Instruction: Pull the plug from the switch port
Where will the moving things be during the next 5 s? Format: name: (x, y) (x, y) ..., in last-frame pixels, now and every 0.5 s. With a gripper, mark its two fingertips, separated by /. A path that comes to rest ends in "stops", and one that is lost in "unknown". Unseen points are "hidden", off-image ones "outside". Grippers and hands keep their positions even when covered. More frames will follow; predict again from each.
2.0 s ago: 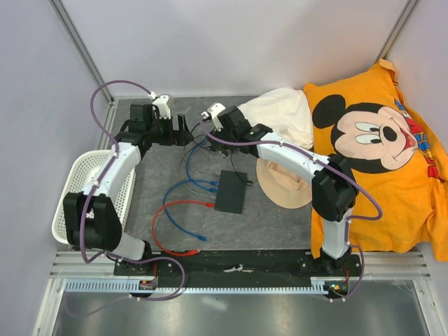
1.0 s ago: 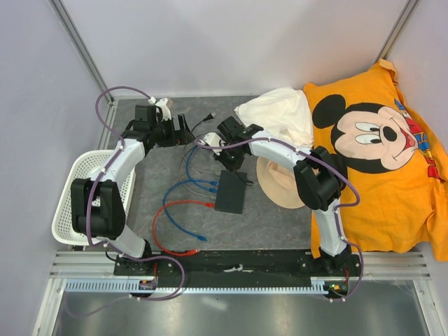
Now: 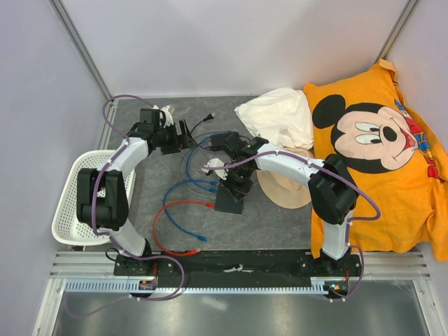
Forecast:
black network switch: (231, 192) (231, 192) (231, 192) (232, 189) (233, 186) (232, 178) (230, 166) (232, 162) (232, 160) (232, 160) (228, 162)
red ethernet cable: (178, 227) (178, 227) (178, 227) (181, 226) (184, 225) (192, 220) (201, 212) (201, 209) (202, 208) (202, 208) (197, 208)
blue ethernet cable: (186, 207) (186, 207) (186, 207) (186, 206) (186, 205) (190, 200) (195, 192) (195, 190) (195, 190) (195, 190) (191, 189)
blue ethernet cable: (202, 160) (202, 160) (202, 160) (202, 159) (202, 158) (201, 153) (200, 147) (200, 144) stops
grey ethernet cable: (198, 149) (198, 149) (198, 149) (198, 148) (198, 147) (197, 143) (195, 138) (194, 136) stops
grey ethernet cable: (197, 167) (197, 167) (197, 167) (197, 166) (197, 165) (195, 161) (194, 155) (193, 153) stops
robot's left gripper: (181, 150)/(196, 145) (181, 148)/(196, 143) (169, 132)/(188, 133) (166, 142)/(185, 144) (163, 147)/(182, 149) (162, 148)/(181, 149) (162, 148)/(181, 149) (166, 145)/(184, 146) (193, 134)/(204, 133) (204, 148)/(214, 147) (204, 145)/(214, 143)
robot's right gripper: (236, 201)/(236, 201) (237, 212)/(237, 212) (234, 209)/(234, 209) (228, 214)/(228, 214) (236, 212)/(236, 212) (242, 196)/(242, 196) (240, 180)/(240, 180) (234, 177)/(235, 173) (233, 132)/(248, 119) (241, 141)/(253, 133) (235, 163)/(243, 158)

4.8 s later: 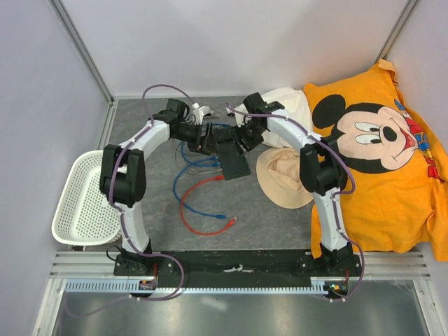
black network switch: (232, 160) (220, 166) (215, 167) stops
red ethernet cable: (202, 208) (189, 209) (179, 210) stops
blue ethernet cable: (195, 190) (182, 188) (174, 190) stops
blue ethernet cable: (199, 144) (191, 147) stops
grey ethernet cable: (194, 136) (185, 138) stops
grey ethernet cable: (193, 152) (185, 155) stops
robot's left gripper: (210, 153)/(220, 153) (195, 135)/(205, 133) (201, 145)/(210, 143) (212, 162)/(212, 162) stops
robot's right gripper: (238, 156)/(246, 150) (225, 170)/(233, 163) (234, 152)/(241, 145) (219, 157)/(220, 156) (223, 155)/(224, 155) (228, 148)/(230, 146) (234, 149)/(239, 144) (234, 152)/(237, 147) (230, 154)/(234, 149) (231, 159)/(233, 154) (231, 158)/(232, 152)

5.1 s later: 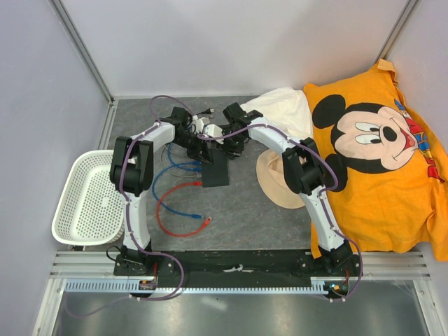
black network switch: (215, 167) (215, 167) (215, 167) (215, 167) (215, 167) (217, 167) (221, 166) (224, 165) stops
red ethernet cable: (178, 210) (178, 210) (178, 210) (178, 210) (178, 210) (180, 209) (182, 208) (184, 208) stops
robot's right gripper: (230, 158)/(230, 153) (227, 159)/(227, 155) (227, 156)/(227, 156) (228, 155)/(228, 155) (228, 155)/(228, 155) (230, 154)/(230, 154) (234, 154)/(234, 154) (239, 152)/(239, 152) (257, 143)/(257, 143) (250, 113)/(250, 113) (237, 85)/(237, 85)

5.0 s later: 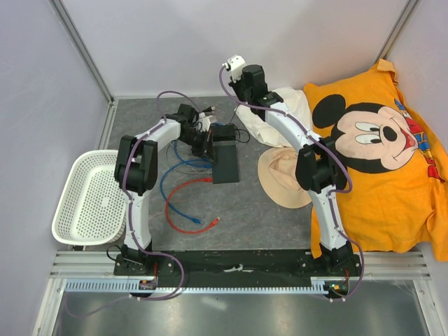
black network switch: (225, 164) (225, 164) (225, 164) (225, 164) (225, 164) (227, 165) (232, 168) stops
red ethernet cable: (188, 207) (188, 207) (188, 207) (188, 207) (188, 207) (193, 209) (214, 219) (221, 221) stops
blue ethernet cable: (180, 188) (180, 188) (180, 188) (180, 188) (180, 188) (184, 191) (199, 205) (206, 207) stops
blue ethernet cable: (194, 144) (194, 144) (194, 144) (194, 144) (194, 144) (194, 146) (195, 153) stops
grey ethernet cable: (188, 137) (188, 137) (188, 137) (188, 137) (188, 137) (187, 139) (185, 146) stops
grey ethernet cable: (187, 153) (187, 153) (187, 153) (187, 153) (187, 153) (188, 155) (191, 163) stops
robot's left gripper: (217, 161)/(217, 161) (206, 149)/(213, 148) (203, 150)/(211, 150) (203, 162)/(209, 160) (196, 150)/(203, 149) (193, 159)/(199, 157) (199, 174)/(205, 172) (197, 154)/(202, 153) (201, 158)/(206, 156) (205, 161)/(208, 160) (209, 162)/(212, 160)
robot's right gripper: (239, 88)/(239, 88) (224, 104)/(238, 94) (229, 113)/(245, 101) (217, 164)/(231, 151) (216, 169)/(230, 156) (216, 169)/(230, 155) (215, 158)/(229, 145) (224, 156)/(231, 150) (234, 165)/(234, 165) stops

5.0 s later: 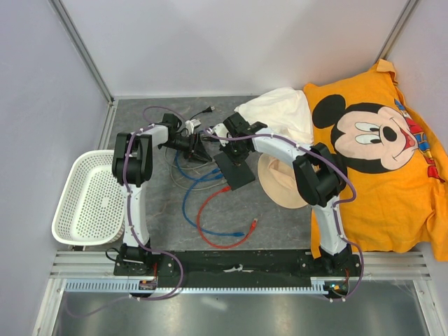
grey ethernet cable: (184, 149) (184, 149) (184, 149) (184, 149) (184, 149) (182, 152) (179, 155) (171, 148) (155, 140) (149, 147) (149, 147)
robot's left gripper: (209, 162)/(212, 160) (211, 162)/(213, 160) (212, 162)/(214, 161) (214, 161)/(214, 161) (213, 161)/(213, 161) (211, 162)/(211, 162) (207, 168)/(207, 168) (201, 163)/(201, 163) (182, 141)/(182, 141) (175, 148)/(183, 149) (201, 153)/(205, 152)

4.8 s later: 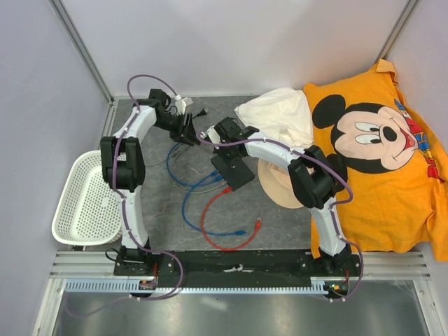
robot's left gripper: (195, 145)/(200, 144) (204, 161)/(208, 158) (211, 167)/(211, 167) (214, 161)/(215, 160) (214, 166)/(217, 164) (216, 170)/(218, 168) (217, 170)/(219, 168) (219, 170)/(221, 168) (220, 169)/(220, 168) (220, 169)/(220, 169) (215, 171)/(215, 171)
robot's right gripper: (231, 165)/(231, 165) (231, 166)/(231, 166) (239, 157)/(239, 157) (242, 166)/(242, 166) (242, 170)/(242, 170) (242, 170)/(242, 170) (242, 170)/(242, 170) stops

